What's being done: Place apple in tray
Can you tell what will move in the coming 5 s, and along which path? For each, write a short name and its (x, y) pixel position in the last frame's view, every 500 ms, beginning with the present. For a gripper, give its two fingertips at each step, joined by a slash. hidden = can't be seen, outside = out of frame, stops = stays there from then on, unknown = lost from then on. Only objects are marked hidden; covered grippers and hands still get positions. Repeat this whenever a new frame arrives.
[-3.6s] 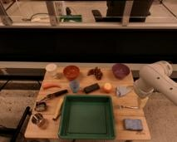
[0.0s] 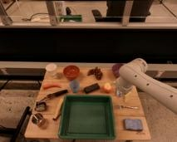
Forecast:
red-yellow apple: (107, 88) (107, 88) (107, 88) (107, 88) (107, 88) (107, 88) (107, 88) (108, 87) (104, 87) (101, 85) (99, 82)
black rectangular block: (92, 88) (92, 88) (92, 88) (92, 88) (92, 88) (92, 88) (92, 88) (92, 88) (90, 88) (88, 88) (87, 87)
robot's right gripper: (124, 100)/(111, 84) (122, 97)/(109, 82) (121, 96)/(109, 81) (117, 93)/(106, 78) (113, 91)/(102, 78) (111, 91)/(101, 77) (112, 92)/(102, 78) (113, 89)/(106, 79) (108, 89)/(103, 81) (105, 87)/(103, 84) (105, 86)/(104, 84)

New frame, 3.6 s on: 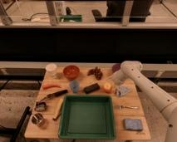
red-yellow apple: (108, 87) (103, 87) (100, 84) (99, 82) stops
black rectangular block: (92, 88) (90, 88) (88, 88) (86, 87) stops
robot's right gripper: (112, 88)/(106, 79) (108, 89)/(102, 81) (105, 87)/(104, 84) (106, 86)/(104, 83) (110, 85)/(103, 75) (108, 88)/(97, 74) (106, 88)/(95, 75) (105, 87)/(94, 75) (104, 87)/(93, 75) (103, 88)/(93, 76) (100, 85)/(93, 77)

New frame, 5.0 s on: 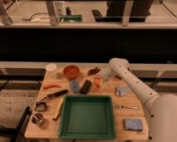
red-yellow apple: (98, 82) (97, 81) (102, 79) (106, 85) (105, 91) (102, 97) (100, 103) (96, 103) (93, 104) (91, 105) (90, 106)
robot's right gripper: (100, 85)/(93, 77) (98, 84)/(93, 79) (102, 81)/(99, 76) (106, 83)/(102, 78) (107, 94)/(100, 88) (103, 99)/(96, 93) (101, 103)/(91, 97) (99, 104)/(87, 98) (92, 104)/(91, 103) (90, 103)/(89, 102) (89, 103)/(87, 102)

